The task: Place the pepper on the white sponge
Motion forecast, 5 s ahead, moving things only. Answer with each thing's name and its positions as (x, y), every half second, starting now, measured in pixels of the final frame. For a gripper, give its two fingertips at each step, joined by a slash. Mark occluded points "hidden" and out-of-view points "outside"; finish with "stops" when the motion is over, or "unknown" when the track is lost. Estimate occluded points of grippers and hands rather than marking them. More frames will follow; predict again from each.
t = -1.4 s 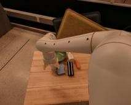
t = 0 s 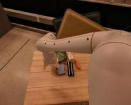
robot's right gripper: (46, 69)/(58, 68) (46, 69)/(58, 68) (50, 61)/(63, 59) (56, 52)/(68, 51) (61, 57)/(73, 56) (70, 56)/(81, 57) (70, 56)/(81, 57) (76, 60)/(87, 61) (75, 63)/(85, 64) (75, 64)/(85, 65) (75, 66)/(84, 67)

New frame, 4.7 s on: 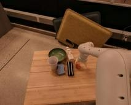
orange pepper: (78, 64) (79, 64) (78, 61) (73, 57) (64, 58) (63, 60) (62, 62) (61, 64) (59, 67) (60, 68) (60, 68)
robot's right gripper: (75, 64)/(85, 66) (76, 65)/(83, 67) (79, 64)/(80, 64) (72, 56)/(73, 56) (63, 59)/(63, 59) (62, 61)/(63, 61) (61, 64)/(61, 64) (59, 66)/(60, 66) (58, 69)/(60, 68) (56, 69)/(63, 68) (55, 69)/(64, 68)

